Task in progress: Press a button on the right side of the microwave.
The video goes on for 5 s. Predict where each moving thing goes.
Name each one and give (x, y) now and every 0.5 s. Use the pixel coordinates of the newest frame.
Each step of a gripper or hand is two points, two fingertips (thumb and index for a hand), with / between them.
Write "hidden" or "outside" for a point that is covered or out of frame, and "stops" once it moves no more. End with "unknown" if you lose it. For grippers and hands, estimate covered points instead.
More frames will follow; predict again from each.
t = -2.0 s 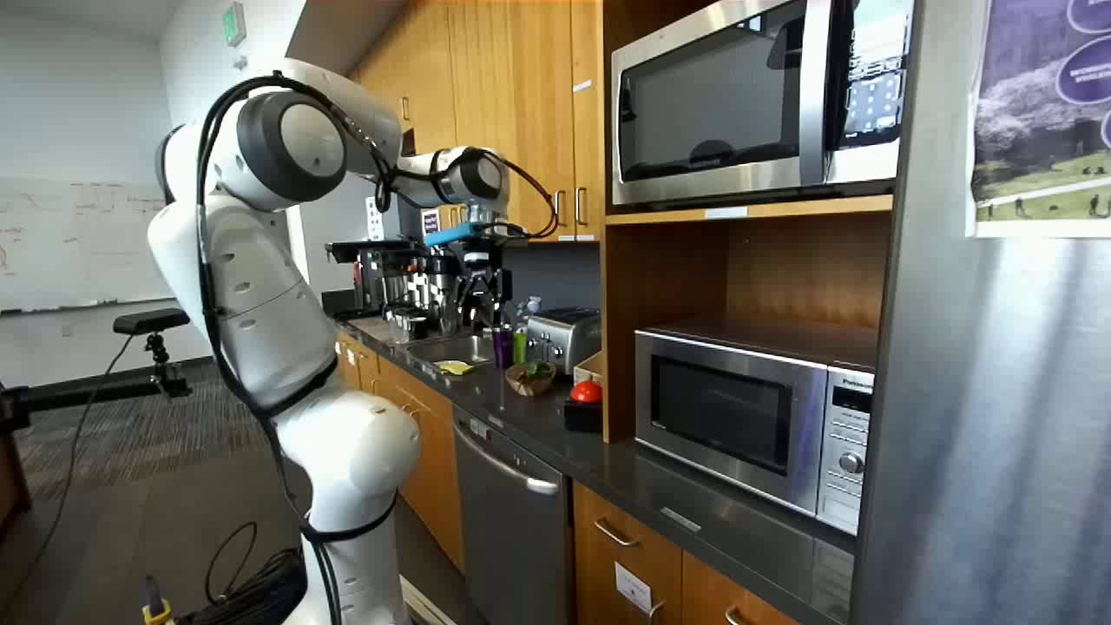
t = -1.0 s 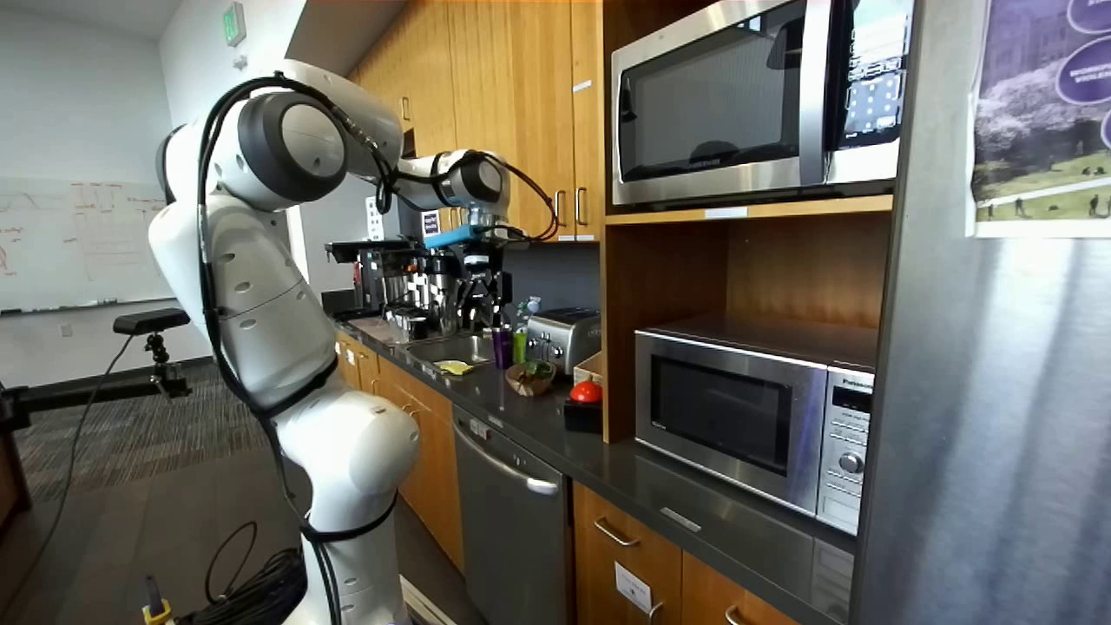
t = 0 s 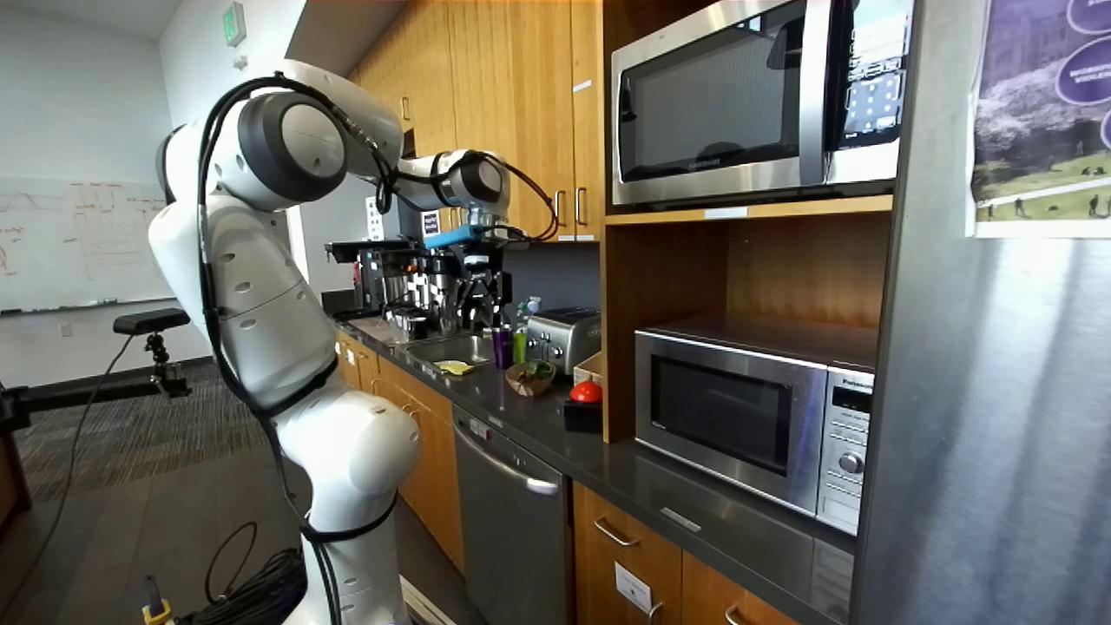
passerby's left hand: outside (12, 300)/(23, 309) (95, 290)/(107, 299) outside outside outside outside outside outside outside outside
passerby's right hand: outside (104, 312)/(113, 318) (129, 301)/(135, 309) outside outside outside (590, 325)/(601, 314) outside outside outside outside
gripper: (495, 327)/(467, 329) (495, 327)/(467, 329) (495, 327)/(467, 329) (495, 328)/(467, 329) (496, 329)/(469, 330) (498, 330)/(470, 331) (503, 331)/(475, 331) (516, 334)/(490, 332) (527, 349)/(503, 343) (534, 365)/(513, 356) (550, 376)/(531, 361)

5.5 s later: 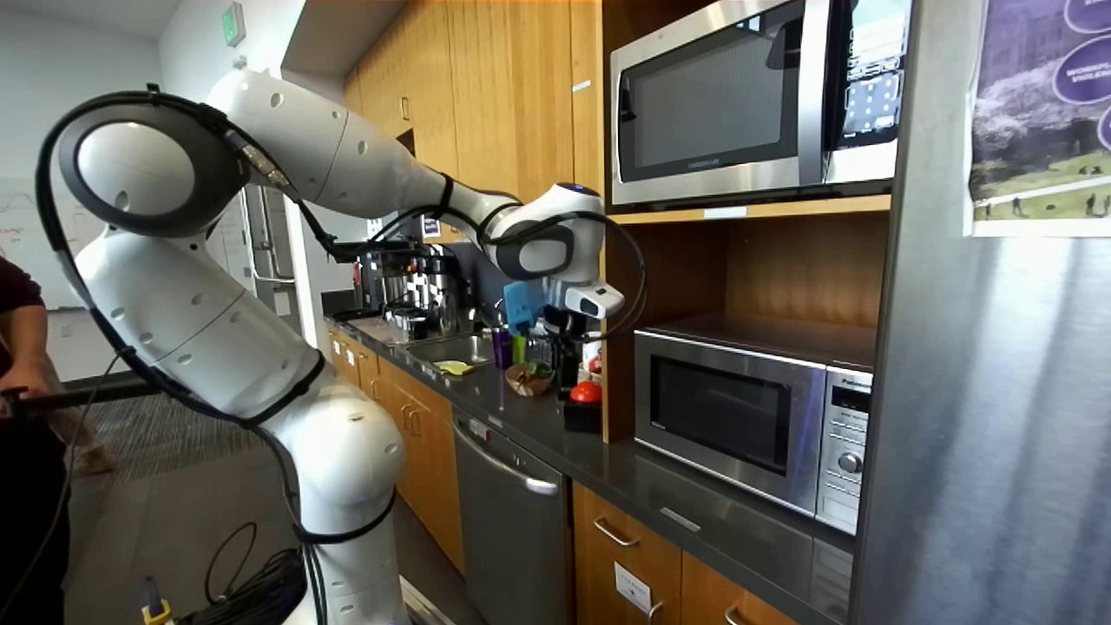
operator's hand: (5, 391)/(21, 404) (7, 389)/(21, 403) (7, 390)/(22, 404) (6, 392)/(20, 405) (4, 393)/(17, 406) (5, 394)/(17, 408) (14, 395)/(23, 409) (14, 393)/(22, 407) (8, 389)/(15, 402) (2, 384)/(7, 398) (43, 378)/(46, 392)
gripper: (564, 399)/(557, 371) (586, 419)/(588, 384) (612, 423)/(620, 384) (627, 428)/(636, 388) (648, 435)/(656, 393) (667, 448)/(666, 402) (672, 458)/(674, 409) (678, 466)/(683, 417) stops

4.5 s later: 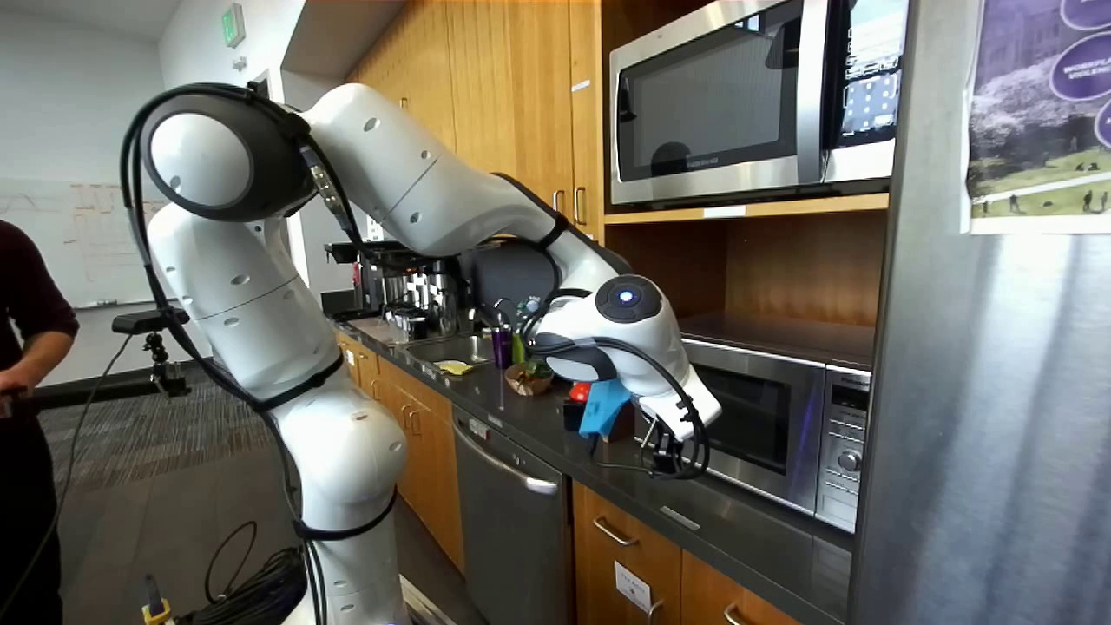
operator's hand: (2, 384)/(7, 398) (45, 378)/(49, 392) (87, 373)/(89, 387) (113, 369)/(116, 384) (137, 366)/(141, 380) (141, 365)/(146, 379) (145, 365)/(152, 379) stops
gripper: (678, 471)/(684, 421) (678, 471)/(684, 421) (676, 467)/(684, 418) (677, 455)/(683, 406) (713, 445)/(714, 393) (741, 459)/(740, 406) (768, 477)/(766, 423) (798, 475)/(796, 418) (820, 477)/(817, 419) (834, 487)/(832, 427) (840, 498)/(838, 438)

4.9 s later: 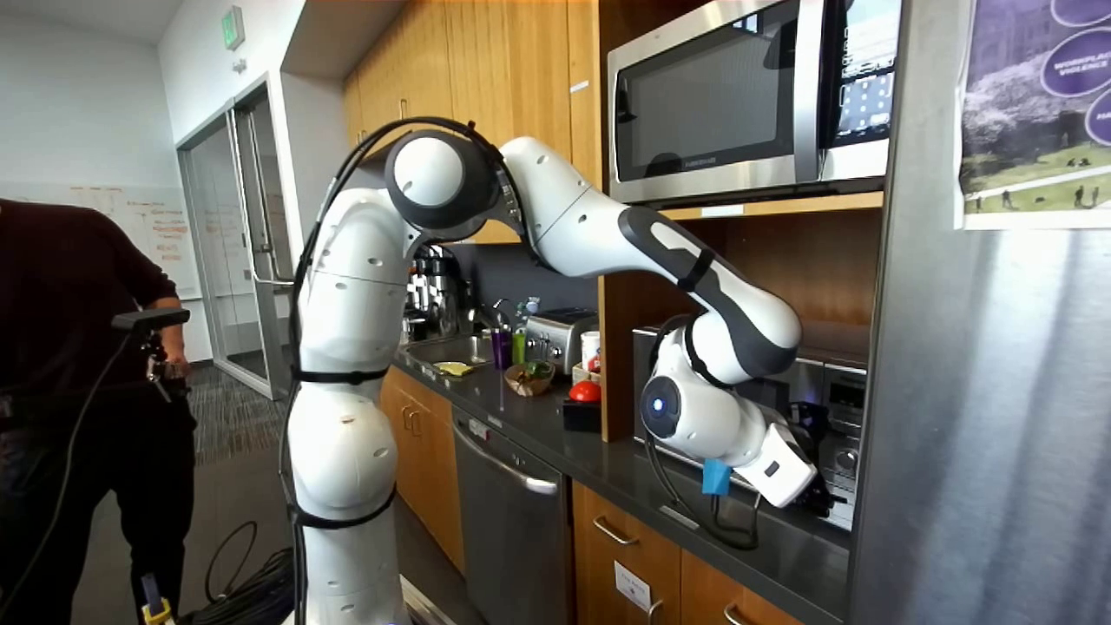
gripper: (840, 497)/(838, 437) (838, 500)/(838, 440) (833, 499)/(834, 441) (836, 493)/(837, 435) (836, 485)/(838, 440) (833, 483)/(835, 439) (835, 481)/(837, 439) (836, 481)/(837, 438) (844, 460)/(844, 445) stops

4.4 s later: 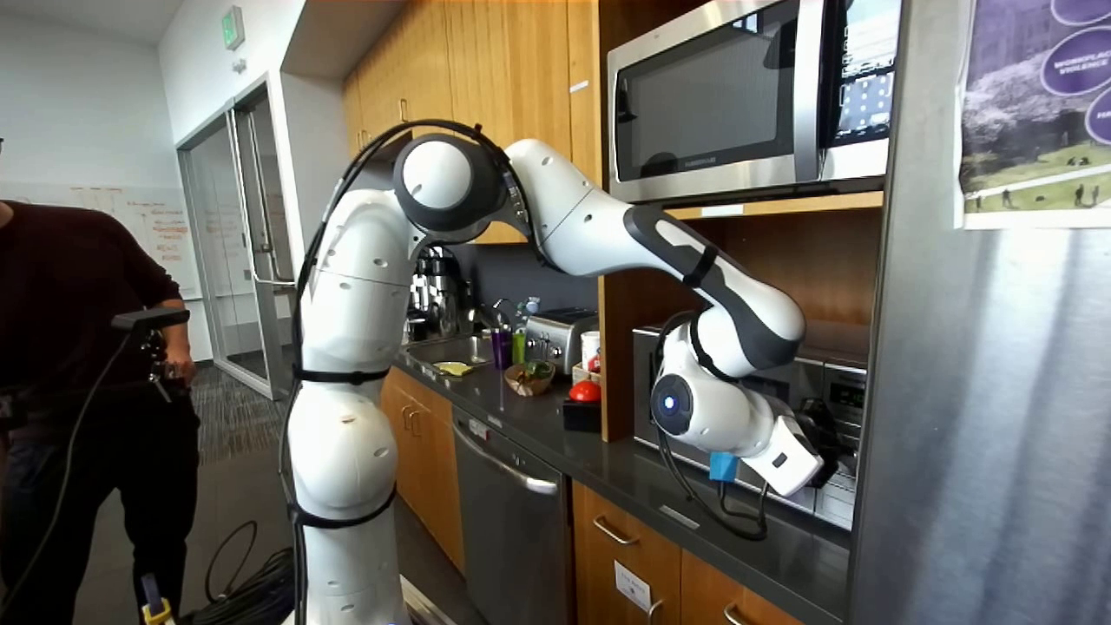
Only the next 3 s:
operator's hand: (160, 365)/(168, 379) (148, 368)/(152, 381) (136, 370)/(136, 384) (122, 374)/(119, 387) (85, 378)/(75, 392) (41, 382)/(38, 396) (12, 384)/(19, 398)
gripper: (846, 451)/(846, 450) (848, 454)/(848, 454) (844, 478)/(844, 477) (815, 494)/(815, 494) (735, 492)/(735, 491) (639, 504)/(639, 503) (597, 506)/(597, 506)

